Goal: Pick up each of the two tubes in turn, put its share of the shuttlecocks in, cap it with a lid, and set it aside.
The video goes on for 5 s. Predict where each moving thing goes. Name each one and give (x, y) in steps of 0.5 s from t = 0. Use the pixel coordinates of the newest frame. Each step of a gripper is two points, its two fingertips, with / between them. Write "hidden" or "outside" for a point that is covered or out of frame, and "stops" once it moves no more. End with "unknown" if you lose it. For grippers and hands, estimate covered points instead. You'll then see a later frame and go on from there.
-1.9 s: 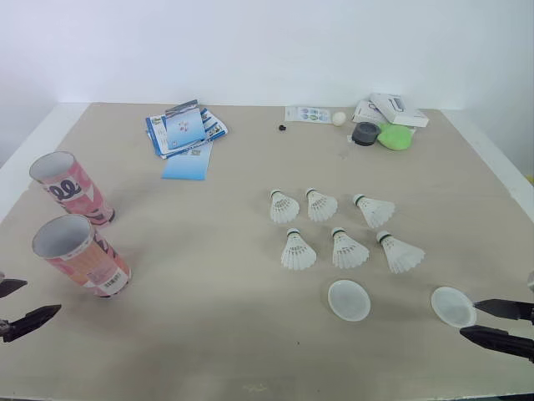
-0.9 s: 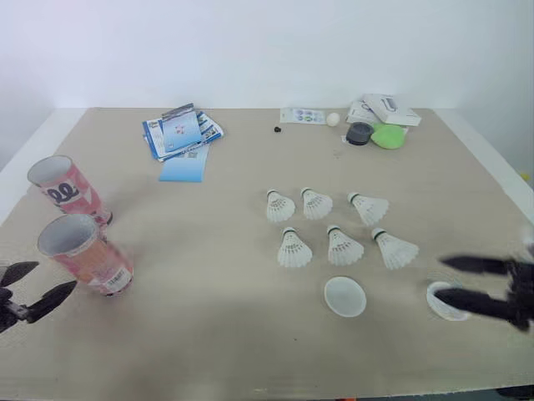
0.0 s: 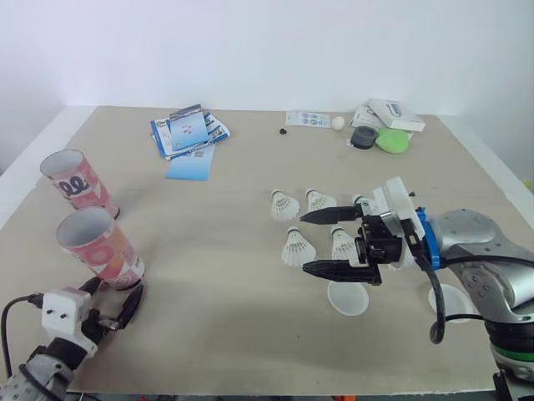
pink and orange tube: (102, 249) (103, 240) (107, 238) (113, 238) (129, 244) (142, 247) (152, 249) (157, 251) (164, 251) stops
white shuttlecock: (298, 250) (298, 250) (298, 250) (298, 250) (298, 250) (301, 248) (300, 243) (275, 235) (229, 220) (203, 233) hidden
left gripper: (102, 275)/(143, 284) (109, 248)/(152, 251) (114, 247)/(155, 252) (116, 248)/(149, 257) (114, 253)/(132, 275) (119, 255)/(130, 283) (129, 255)/(140, 283) (134, 257)/(146, 285) (143, 256)/(155, 284) stops
right gripper: (300, 218)/(302, 267) (289, 216)/(288, 263) (289, 215)/(286, 260) (289, 222)/(281, 264) (293, 244)/(274, 274) (298, 251)/(271, 271) (301, 246)/(272, 258) (285, 246)/(271, 250) (249, 227)/(241, 236) (222, 236)/(216, 247) (254, 189)/(233, 226)

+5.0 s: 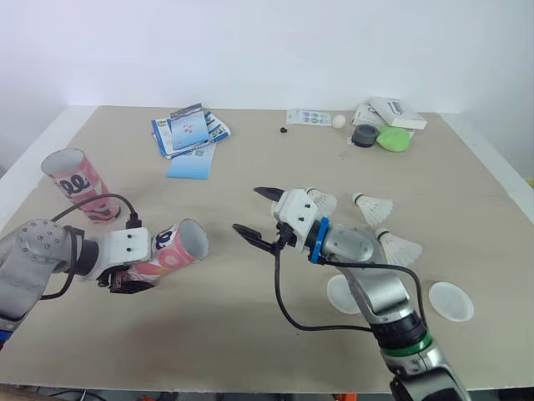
pink and orange tube: (164, 251) (164, 252) (166, 252) (168, 252) (172, 252) (175, 251) (181, 250) stops
white shuttlecock: (284, 206) (281, 204) (263, 191) (236, 200) (208, 225) hidden hidden hidden hidden hidden hidden
white shuttlecock: hidden (348, 249) hidden (348, 249) (348, 249) (348, 249) (348, 249) (352, 247) (341, 238) (306, 222) (248, 227)
left gripper: (142, 258)/(154, 286) (142, 258)/(154, 286) (145, 259)/(157, 287) (147, 259)/(159, 287) (150, 259)/(162, 287) (153, 259)/(165, 287) (159, 258)/(172, 286) stops
right gripper: (254, 189)/(233, 226) (279, 207)/(253, 221) (260, 197)/(245, 204) (244, 207)/(234, 215) (244, 216)/(231, 247) (305, 223)/(279, 253) (348, 244)/(316, 259) (351, 244)/(321, 250) (341, 240)/(325, 241) (314, 229)/(304, 232) (263, 232)/(253, 240)

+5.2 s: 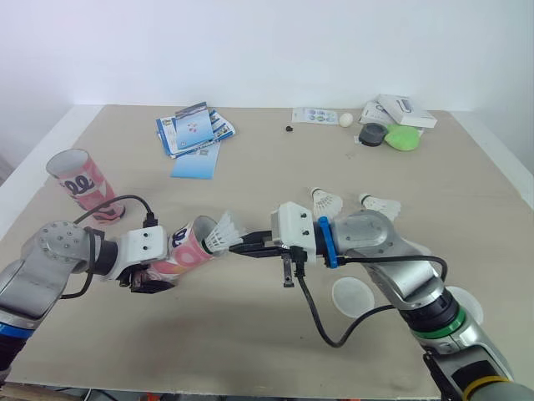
pink and orange tube: (183, 250) (183, 249) (182, 250) (182, 251) (196, 243) (239, 213) (255, 208) (251, 220) (250, 225) stops
white shuttlecock: (222, 236) (203, 237) (199, 238) hidden (206, 233) (242, 198) (255, 193) (251, 207) (250, 214) (252, 215) hidden
round white plastic lid: (349, 299) (349, 299) (349, 299) (349, 299) (349, 299) (349, 299) (341, 285) (329, 262) (284, 207) (253, 194) (255, 203)
left gripper: (161, 258)/(175, 286) (161, 257)/(174, 285) (160, 257)/(174, 285) (162, 257)/(175, 285) (176, 253)/(193, 278) (226, 231)/(256, 246) (244, 227)/(279, 238) (241, 236)/(274, 246) (240, 240)/(274, 250) stops
right gripper: (238, 238)/(229, 249) (215, 233)/(214, 247) (207, 231)/(207, 236) (202, 228)/(204, 234) (243, 214)/(245, 224) (309, 241)/(317, 273) (331, 244)/(337, 274) (323, 231)/(323, 244) (280, 182)/(278, 190) (245, 169)/(245, 177) (247, 181)/(248, 189)

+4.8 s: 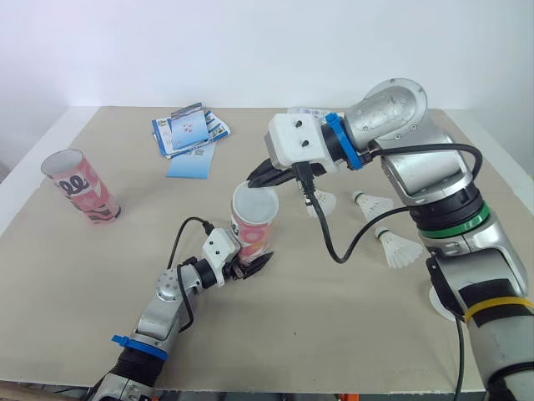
pink and orange tube: (254, 226) (254, 226) (254, 226) (253, 228) (252, 230) (254, 230) (258, 230) (261, 229) (259, 230) (371, 213) (511, 191)
left gripper: (240, 241)/(274, 252) (240, 241)/(274, 252) (240, 241)/(274, 252) (241, 243)/(274, 254) (241, 245)/(274, 256) (240, 246)/(269, 261) (236, 245)/(255, 271) (233, 245)/(244, 278) (236, 244)/(249, 276) (291, 217)/(307, 254) (358, 184)/(378, 227)
right gripper: (247, 179)/(248, 186) (247, 185)/(249, 192) (245, 188)/(249, 199) (243, 199)/(246, 207) (240, 210)/(243, 216) (245, 221)/(244, 231) (261, 233)/(252, 254) (272, 242)/(256, 272) (267, 240)/(246, 265) (365, 226)/(341, 241) (489, 209)/(463, 212)

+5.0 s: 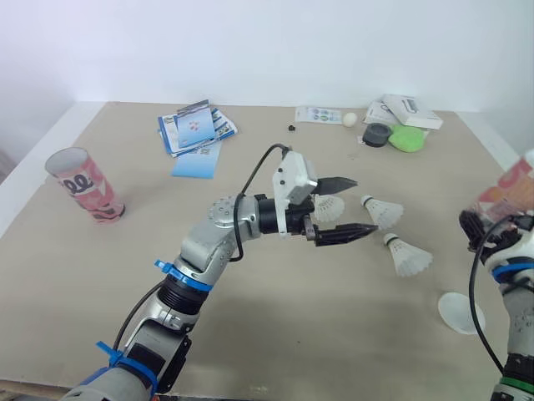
pink and orange tube: (511, 191) (519, 227) (503, 232) stops
pink tube with dark lettering: (78, 188) (78, 188) (78, 188) (78, 188) (78, 186) (78, 185) (82, 180) (87, 176) (86, 175) (123, 167) (173, 216)
left gripper: (358, 184)/(378, 227) (363, 202)/(381, 247) (347, 195)/(367, 236) (249, 178)/(279, 200) (186, 188)/(217, 202) (123, 198)/(155, 204) (88, 200)/(122, 199) (92, 194)/(127, 193) (92, 192)/(123, 190) (113, 185)/(143, 193) (155, 226)/(170, 249)
right gripper: (489, 209)/(463, 212) (496, 236)/(467, 237) (509, 266)/(470, 255) (370, 187)/(332, 212) (320, 192)/(290, 222) (270, 197)/(248, 233) (240, 198)/(223, 236) (241, 197)/(223, 235) (241, 196)/(222, 233) (305, 204)/(275, 228) (318, 204)/(291, 210)

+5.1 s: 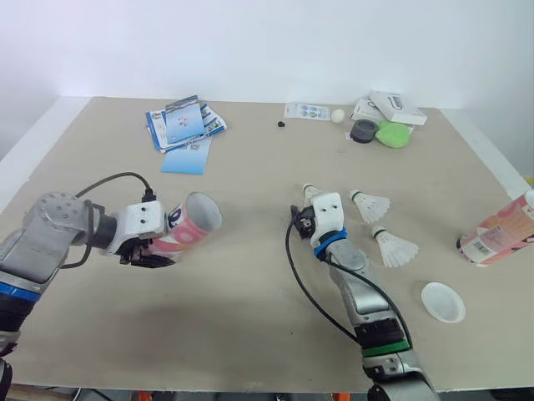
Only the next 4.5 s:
pink tube with dark lettering: (184, 229) (189, 231) (194, 232) (199, 233) (207, 239) (209, 241) (207, 242) (206, 241) (209, 236) (209, 237)
white shuttlecock: (317, 200) (274, 206) (234, 214) hidden hidden hidden hidden hidden hidden hidden
white shuttlecock: (400, 251) (400, 251) (400, 251) (400, 251) (400, 251) (400, 251) (392, 241) (333, 203) (254, 233) hidden
left gripper: (164, 236)/(175, 262) (168, 238)/(180, 265) (174, 240)/(185, 267) (178, 241)/(190, 267) (186, 246)/(197, 273) (185, 245)/(195, 271) (183, 246)/(193, 272) (181, 244)/(191, 270) (184, 241)/(194, 267) (185, 241)/(195, 267)
right gripper: (317, 203)/(292, 206) (279, 210)/(263, 217) (243, 218)/(234, 228) (286, 202)/(260, 234) (417, 236)/(371, 243) (402, 257)/(360, 257) (387, 244)/(377, 241) (340, 216)/(328, 215) (265, 245)/(254, 251) (349, 210)/(316, 218)

